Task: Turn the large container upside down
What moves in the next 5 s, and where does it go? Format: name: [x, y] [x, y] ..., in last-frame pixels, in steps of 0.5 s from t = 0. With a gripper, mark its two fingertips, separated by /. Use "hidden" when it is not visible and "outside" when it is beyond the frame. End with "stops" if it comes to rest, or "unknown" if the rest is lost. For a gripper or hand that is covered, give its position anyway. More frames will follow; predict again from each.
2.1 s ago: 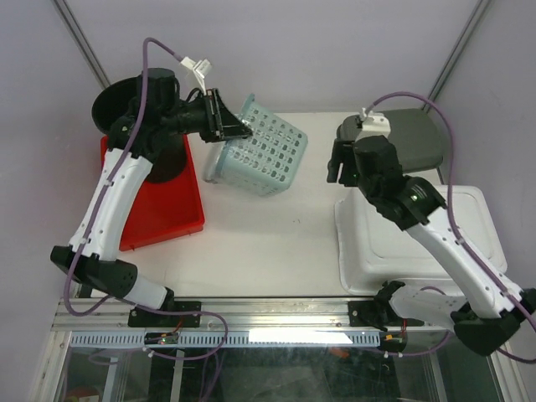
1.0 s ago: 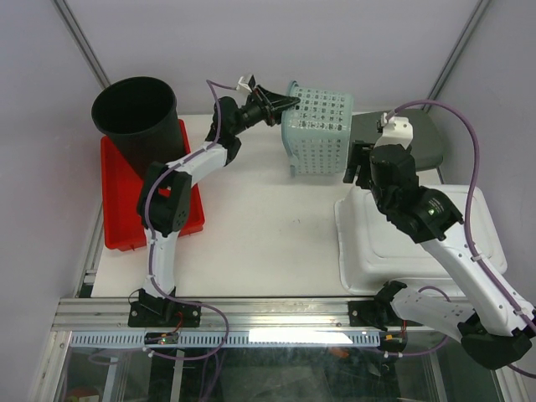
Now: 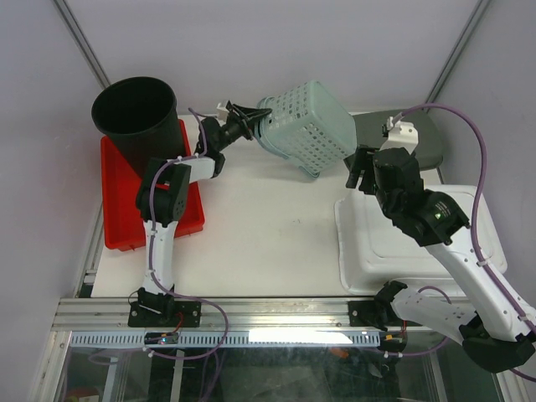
pale teal perforated basket: [307, 128] [302, 144] [296, 154] [292, 157] [293, 158] [298, 160] [305, 161] [307, 167] [310, 172] [298, 159] [285, 143]
robot's left gripper: [275, 118]/[272, 110] [271, 150]/[275, 130] [257, 158]/[269, 140] [255, 159]/[268, 142] [256, 160]/[270, 144] [256, 161]/[270, 145] [254, 164]/[269, 151] [242, 160]/[260, 148] [263, 141]/[284, 136] [263, 158]/[284, 153] [248, 149]/[268, 141]
robot's right gripper: [353, 167]/[380, 170] [347, 165]/[374, 168] [340, 165]/[367, 167] [315, 166]/[340, 166] [281, 139]/[306, 141] [289, 137]/[305, 139] [311, 143]/[325, 146] [306, 154]/[327, 158] [354, 178]/[359, 181] [325, 144]/[327, 145] [347, 157]/[353, 159]

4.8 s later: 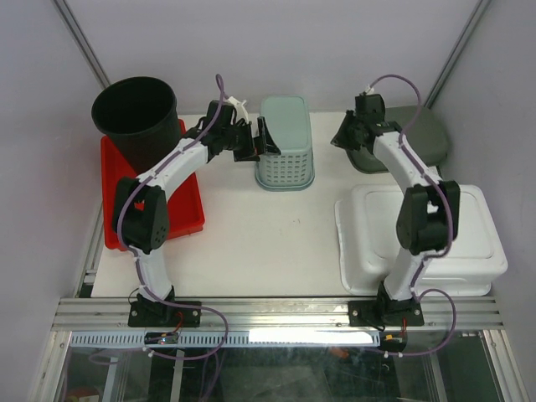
pale teal perforated basket: [285, 143] [285, 143] [310, 143] [324, 142] stops
large black bucket: [141, 127] [141, 127] [141, 127] [141, 127] [141, 127] [140, 128] [133, 139] [124, 116] [171, 93] [248, 163] [267, 191]
robot's left gripper: [259, 158]/[279, 152] [253, 123]/[272, 114] [299, 130]/[314, 121] [242, 89]/[267, 85] [156, 97]/[191, 95] [160, 115]/[180, 114] [168, 115]/[170, 115] [158, 94]/[160, 94] [194, 74]/[196, 74] [254, 131]/[255, 131] [267, 159]/[267, 159]
robot's right gripper: [332, 141]/[335, 142] [374, 171]/[382, 175] [381, 181]/[390, 185] [374, 175]/[394, 184] [362, 168]/[387, 179] [363, 169]/[387, 180] [361, 169]/[385, 180] [354, 167]/[376, 178] [357, 163]/[378, 175] [364, 166]/[387, 177] [365, 173]/[389, 184]

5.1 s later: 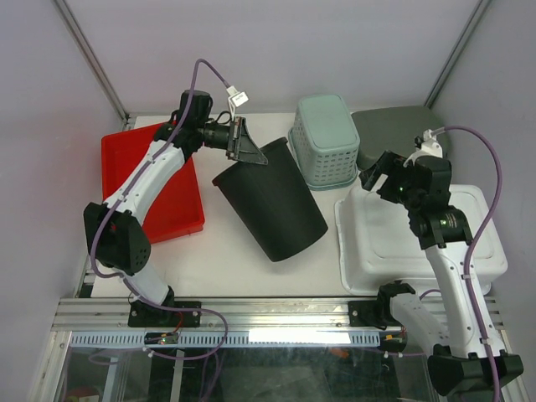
large black bucket: [271, 199] [284, 207] [292, 202] [292, 202] [292, 202] [289, 201] [287, 198] [287, 190] [287, 181] stops
robot's left gripper: [268, 162]/[268, 162] [265, 166]/[274, 164] [251, 144]/[268, 148] [249, 139]/[269, 150] [252, 145]/[272, 160] [257, 149]/[270, 159] [259, 152]/[263, 155] [254, 145]/[258, 148] [252, 146]/[255, 147] stops
robot's right gripper: [361, 174]/[384, 182] [316, 204]/[334, 197] [314, 209]/[334, 204] [333, 210]/[356, 215] [334, 229]/[348, 237] [323, 230]/[328, 235] [322, 229]/[325, 231] [316, 218]/[318, 219] [305, 181]/[307, 182] [320, 190]/[335, 199] [310, 207]/[318, 215]

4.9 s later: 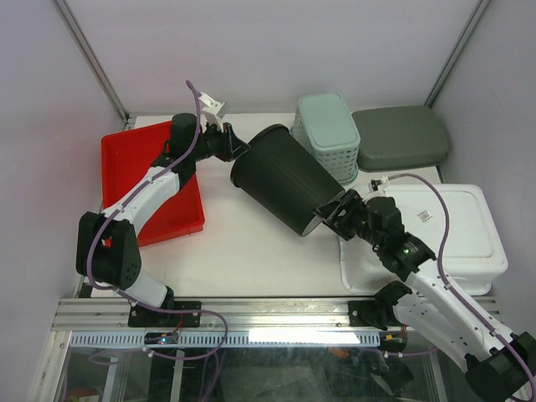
large black bucket: [286, 178] [284, 173] [290, 175] [285, 168] [275, 165] [271, 168] [271, 168] [271, 168] [241, 138] [238, 137] [224, 122]
robot's left gripper: [247, 146]/[250, 147] [243, 141]/[245, 142] [242, 151]/[244, 152] [244, 159]/[244, 159] [240, 164]/[240, 164] [234, 156]/[234, 156] [222, 150]/[225, 150] [192, 137]/[200, 135] [157, 134]/[170, 129] [158, 141]/[173, 134] [160, 161]/[177, 152]
robot's right gripper: [313, 210]/[323, 219] [301, 200]/[307, 204] [287, 177]/[291, 177] [272, 159]/[278, 159] [269, 145]/[279, 144] [316, 179]/[332, 177] [309, 205]/[324, 204] [290, 197]/[303, 197] [246, 159]/[259, 162] [263, 170]/[277, 173] [230, 141]/[245, 144]

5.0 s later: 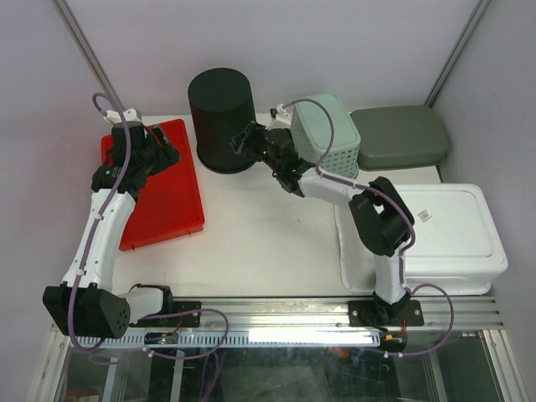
large black bucket: [224, 121] [224, 121] [224, 121] [224, 120] [229, 119] [249, 115] [251, 114] stops
red plastic tray: [151, 185] [149, 186] [146, 189] [160, 189] [190, 184] [218, 169] [214, 172] [211, 178] [209, 181] [210, 194] [214, 205]
robot's left gripper: [160, 162]/[177, 153] [174, 185]/[196, 175] [190, 194]/[196, 191] [194, 179]/[197, 177] [214, 171]/[215, 169] [225, 165]/[225, 163] [210, 165]/[209, 163] [202, 178]/[200, 173] [187, 196]/[191, 179] [164, 235]/[175, 206] [148, 196]/[170, 171]
robot's right gripper: [232, 139]/[246, 143] [273, 168]/[289, 169] [306, 181]/[324, 184] [312, 183]/[332, 184] [317, 181]/[338, 182] [317, 182]/[338, 183] [316, 183]/[337, 183] [315, 184]/[335, 184] [311, 186]/[331, 185] [307, 186]/[327, 185] [307, 183]/[336, 184]

